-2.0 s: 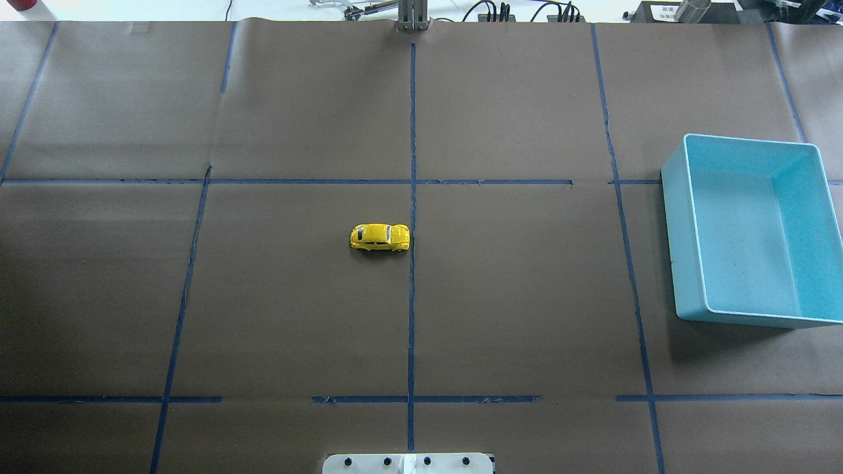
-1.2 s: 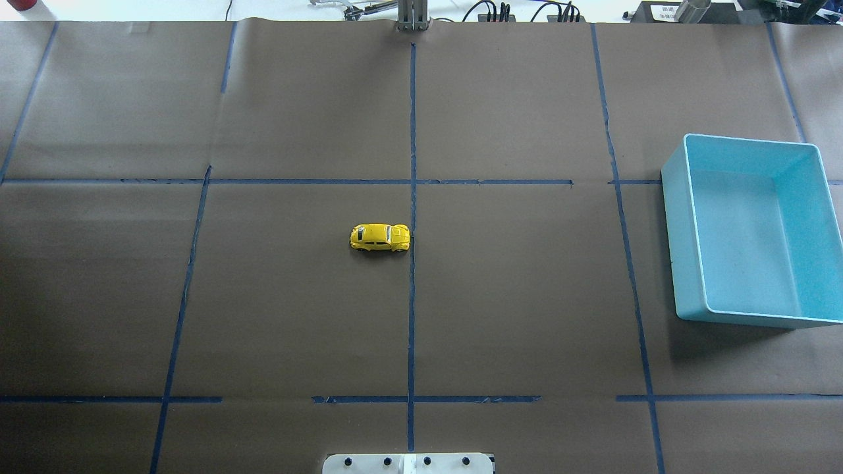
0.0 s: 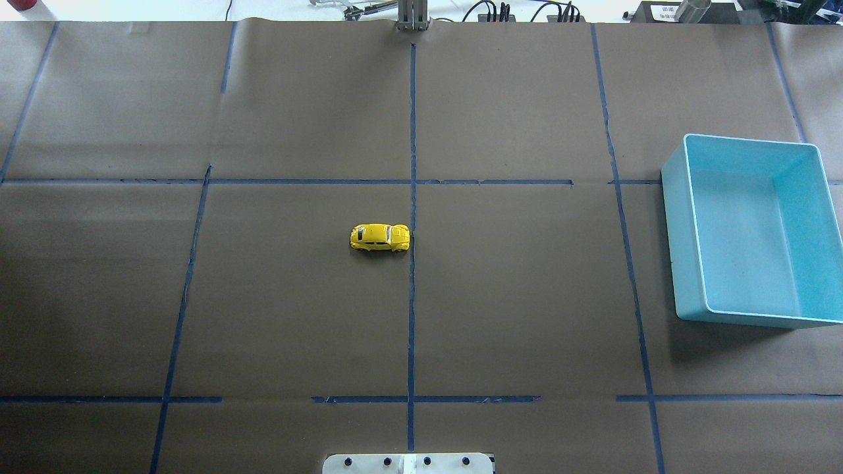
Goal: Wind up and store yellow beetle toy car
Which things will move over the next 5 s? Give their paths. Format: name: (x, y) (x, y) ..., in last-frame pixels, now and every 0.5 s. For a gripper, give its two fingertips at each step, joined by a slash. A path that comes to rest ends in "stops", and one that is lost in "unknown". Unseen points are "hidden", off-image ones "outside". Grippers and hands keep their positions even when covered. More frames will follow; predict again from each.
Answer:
robot's left gripper: outside outside/(8, 162) (79, 168)/(108, 201) (244, 147)/(269, 186) (334, 126)/(352, 172) (354, 154)/(356, 207) (383, 170)/(379, 220) (407, 204)/(404, 251) (404, 215)/(401, 261) (403, 214)/(399, 259) (403, 223)/(400, 265)

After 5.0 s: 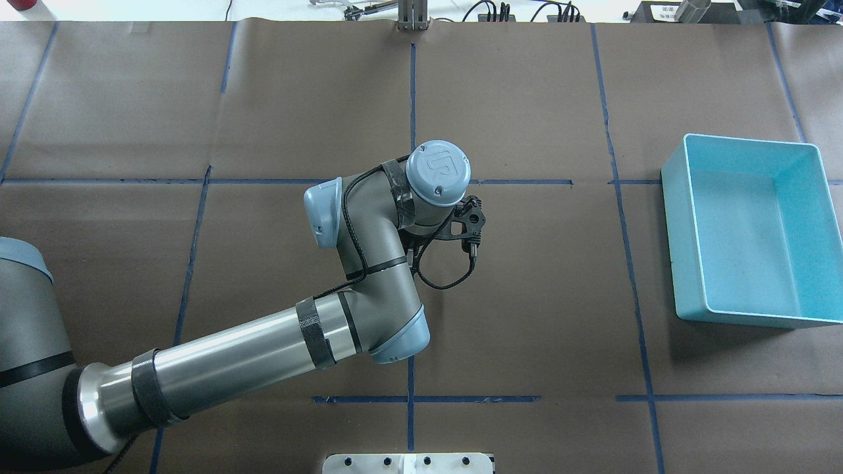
robot's left gripper: (403, 223)/(400, 265) (403, 229)/(400, 253) (407, 214)/(406, 238) (431, 199)/(433, 224) (434, 200)/(436, 225) (434, 205)/(436, 229) (433, 210)/(435, 234) (431, 211)/(433, 235) (425, 212)/(427, 236) (418, 214)/(420, 237) (410, 215)/(411, 238)

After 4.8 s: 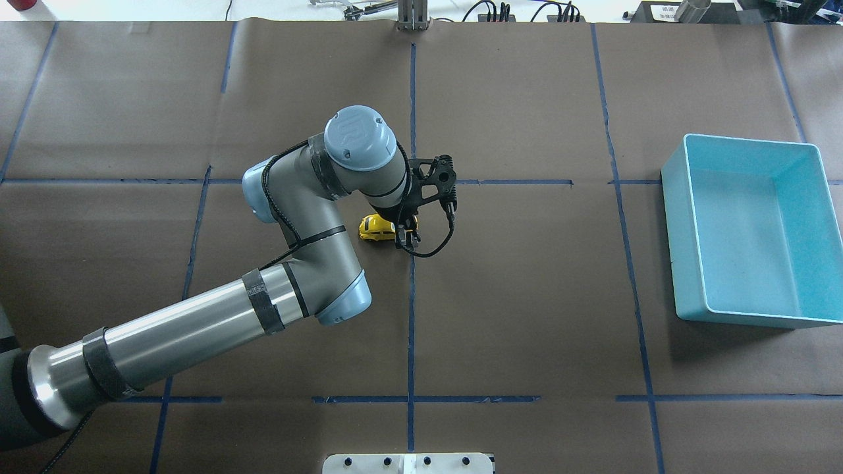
yellow beetle toy car: (389, 228) (381, 228) (373, 229) (360, 230) (349, 231) (343, 232) (353, 232) (447, 236) (559, 239) (635, 241) (635, 241)
robot's left gripper: (413, 214)/(414, 238) (404, 216)/(406, 240) (395, 217)/(396, 241) (386, 218)/(386, 241) (375, 219)/(376, 243) (368, 220)/(368, 243) (366, 213)/(367, 246) (363, 204)/(363, 248) (360, 202)/(361, 246) (290, 149)/(298, 192) (179, 78)/(198, 122)

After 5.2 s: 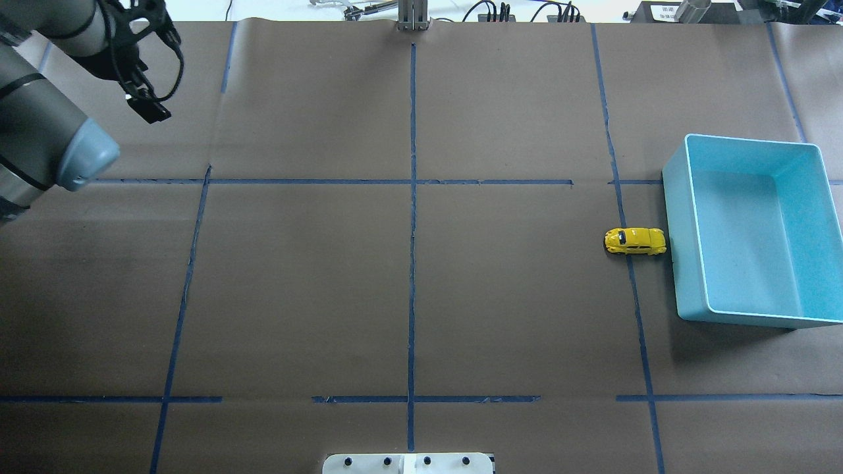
robot's left gripper: (145, 70)/(167, 114) (10, 78)/(49, 111) outside outside outside outside outside outside outside outside outside
robot's right gripper: outside outside outside outside (773, 178)/(783, 126) (702, 213)/(702, 162) (672, 228)/(669, 180) (652, 244)/(647, 198) (642, 248)/(636, 204) (635, 255)/(629, 211) (631, 255)/(626, 227)

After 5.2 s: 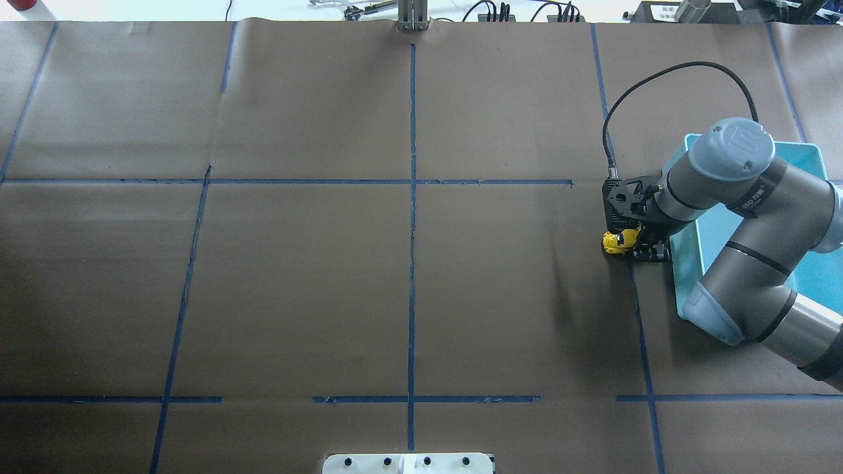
yellow beetle toy car: (634, 241) (627, 224) (657, 211) (759, 208) (776, 213) (751, 232) (727, 252) (733, 260) (739, 266) stops
robot's right gripper: (629, 251)/(625, 229) (614, 240)/(610, 217) (654, 216)/(650, 190) (758, 220)/(750, 194) (777, 227)/(771, 202) (735, 246)/(731, 223) (721, 264)/(717, 242) (729, 271)/(725, 249) (736, 277)/(731, 254) (739, 283)/(731, 245) (747, 274)/(738, 227)

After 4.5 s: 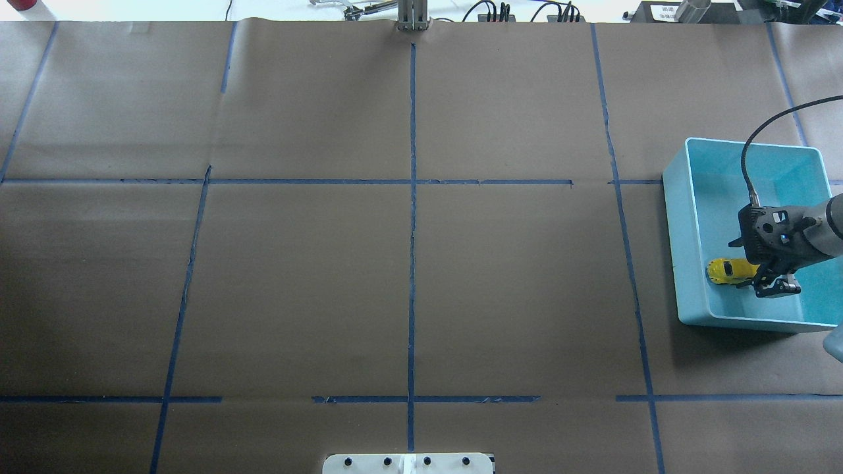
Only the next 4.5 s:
robot's right gripper: (739, 283)/(731, 245) (747, 274)/(738, 227) (781, 239)/(784, 191) (829, 218)/outside outside outside outside outside outside outside

